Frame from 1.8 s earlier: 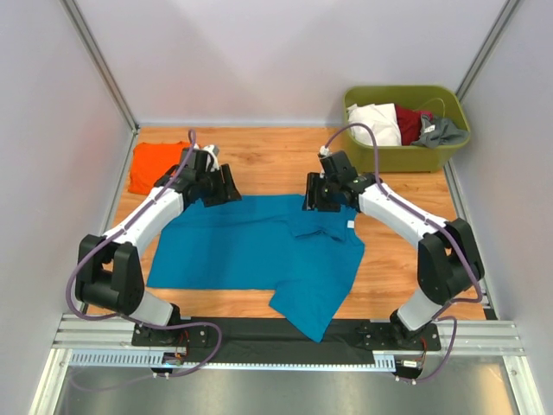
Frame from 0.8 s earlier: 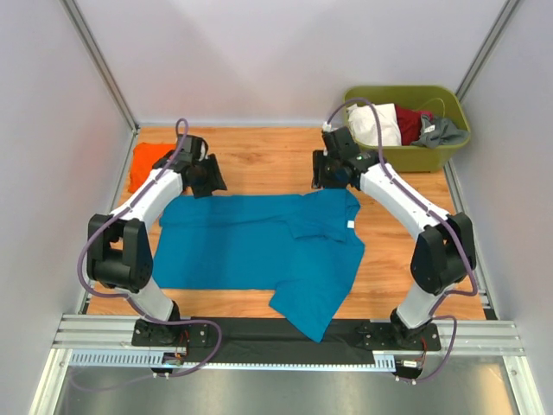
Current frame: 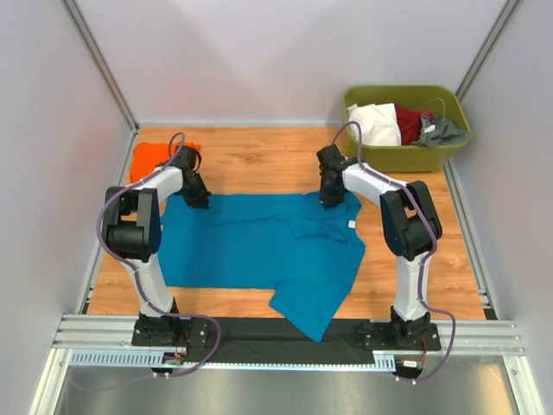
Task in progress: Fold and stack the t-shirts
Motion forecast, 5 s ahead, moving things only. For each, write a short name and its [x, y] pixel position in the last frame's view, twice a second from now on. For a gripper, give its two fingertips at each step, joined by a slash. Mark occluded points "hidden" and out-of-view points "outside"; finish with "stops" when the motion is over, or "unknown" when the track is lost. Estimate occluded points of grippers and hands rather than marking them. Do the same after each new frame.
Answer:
blue t-shirt: [266, 248] [279, 242] stops
robot's left gripper: [208, 207]/[208, 207] [222, 200]/[222, 200] [212, 191]/[223, 187] [170, 265]/[183, 248] [164, 278]/[172, 264] [169, 267]/[171, 264] stops
robot's right gripper: [327, 208]/[327, 208] [341, 200]/[341, 200] [338, 192]/[348, 194] [347, 235]/[375, 247] [351, 258]/[377, 274] [349, 257]/[375, 273] [335, 276]/[359, 293] [325, 298]/[348, 309] [317, 305]/[336, 316] [323, 318]/[340, 329] [324, 319]/[333, 325]

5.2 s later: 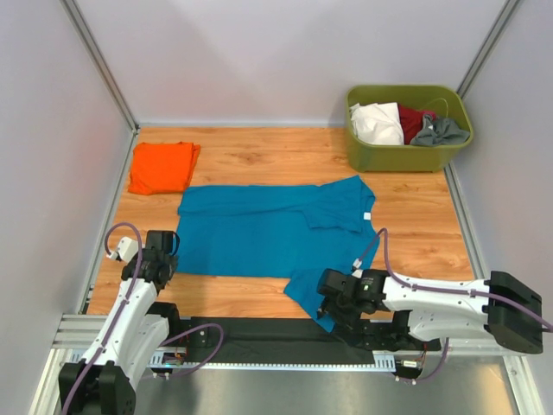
blue t-shirt: [281, 239] [281, 239] [281, 239] [281, 239] [281, 239] [280, 237] [279, 232] [278, 227] [277, 220] [276, 215] [276, 214]
robot's left gripper: [167, 266]/[167, 266] [167, 266]/[167, 266] [167, 268]/[167, 268] [166, 269]/[166, 269] [166, 269]/[166, 269] [166, 269]/[166, 269] [164, 259]/[164, 259] [164, 242]/[164, 242] [166, 216]/[166, 216] stops
robot's right gripper: [319, 319]/[335, 328] [325, 324]/[333, 328] [329, 326]/[329, 326] [334, 321]/[335, 322] [325, 324]/[335, 330] [330, 329]/[330, 329] [332, 280]/[332, 280] [343, 228]/[343, 228] [347, 206]/[347, 206] [343, 187]/[343, 187] [345, 178]/[345, 178]

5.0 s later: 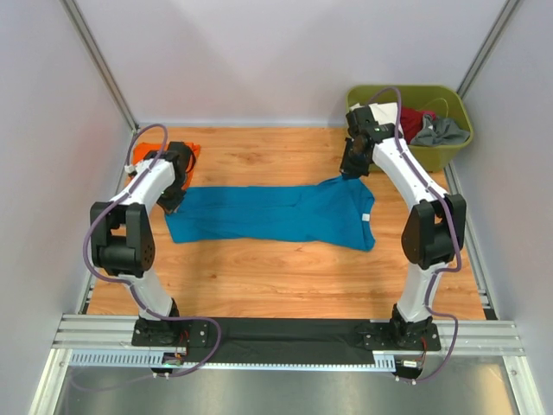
robot's left gripper: [168, 213]/[168, 213] [170, 212]/[170, 212] [162, 213]/[179, 201] [173, 240]/[194, 225] [179, 248]/[193, 239] [173, 249]/[182, 244] [171, 242]/[179, 237] [172, 237]/[172, 237] [167, 238]/[167, 238] [154, 232]/[176, 225] [194, 196]/[214, 192]
robot's right gripper: [345, 178]/[345, 178] [344, 189]/[344, 189] [335, 182]/[352, 185] [353, 229]/[376, 233] [357, 239]/[371, 241] [358, 247]/[370, 248] [361, 249]/[372, 250] [369, 247]/[370, 247] [371, 246]/[372, 246] [360, 230]/[382, 234] [328, 200]/[353, 217]

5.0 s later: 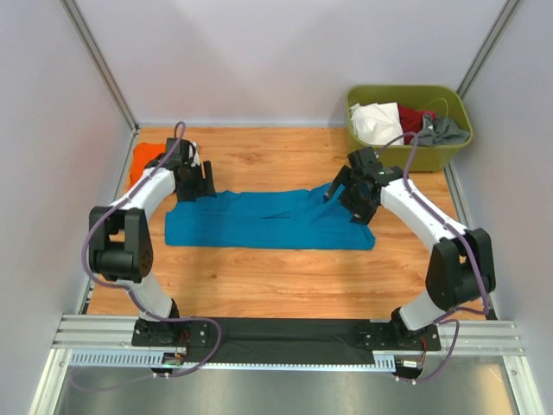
blue t-shirt: [273, 218] [269, 219] [245, 225] [262, 227] [270, 227] [270, 227] [270, 227] [273, 224] stops
robot's left gripper: [196, 199]/[215, 195] [190, 225]/[209, 218] [186, 264]/[202, 254] [223, 270]/[240, 268] [242, 263]/[262, 264] [247, 246]/[265, 249] [253, 272]/[272, 275] [265, 274]/[283, 277] [265, 254]/[287, 257] [225, 267]/[242, 261] [221, 299]/[236, 293]
robot's right gripper: [326, 202]/[350, 219] [313, 211]/[335, 228] [290, 184]/[314, 195] [277, 162]/[300, 168] [281, 155]/[305, 159] [276, 141]/[303, 145] [274, 177]/[299, 178] [277, 161]/[301, 164] [275, 138]/[300, 142] [298, 210]/[322, 217] [286, 289]/[306, 298]

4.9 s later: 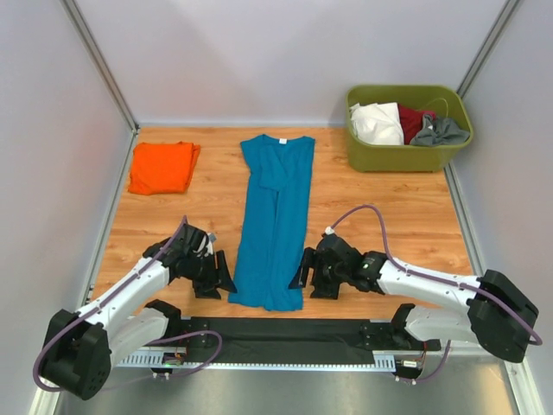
blue t-shirt: [274, 223] [274, 223] [274, 223] [274, 223] [275, 208] [276, 193] stops
robot's left gripper: [222, 297]/[236, 290] [223, 302]/[237, 296] [227, 299]/[236, 295] [229, 298]/[229, 298] [228, 266]/[228, 266] [240, 216]/[240, 216] [249, 196]/[249, 196] [252, 199]/[252, 199] [251, 194]/[251, 194] [238, 185]/[259, 179] [258, 196]/[276, 185]
robot's right gripper: [289, 288]/[310, 296] [292, 296]/[309, 304] [291, 300]/[304, 306] [297, 307]/[297, 307] [295, 281]/[295, 281] [301, 222]/[301, 222] [306, 205]/[306, 205] [307, 205]/[307, 205] [304, 198]/[304, 198] [296, 177]/[313, 184] [290, 190]/[308, 202]

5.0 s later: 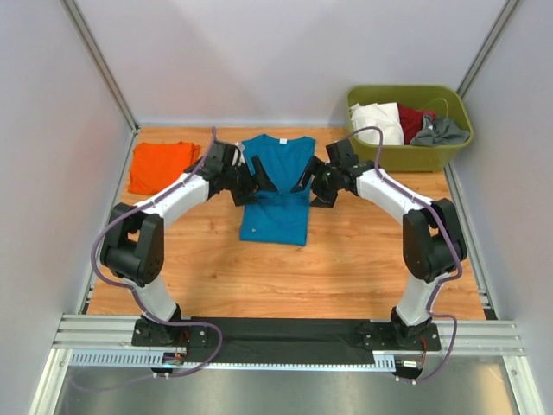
robot's left gripper: [259, 200]/[277, 189] [267, 199]/[283, 186] [273, 183]/[288, 171] [237, 119]/[255, 110] [243, 150]/[258, 141] [251, 143]/[264, 134] [257, 147]/[270, 138] [252, 148]/[267, 139] [246, 126]/[263, 119] [234, 148]/[245, 144] [237, 153]/[248, 148]
robot's right gripper: [293, 191]/[310, 203] [330, 162]/[347, 177] [328, 169]/[345, 183] [319, 137]/[336, 147] [307, 155]/[319, 160] [306, 157]/[317, 162] [306, 158]/[318, 163] [306, 158]/[317, 163] [302, 148]/[314, 152] [277, 164]/[290, 165] [291, 170]/[303, 171]

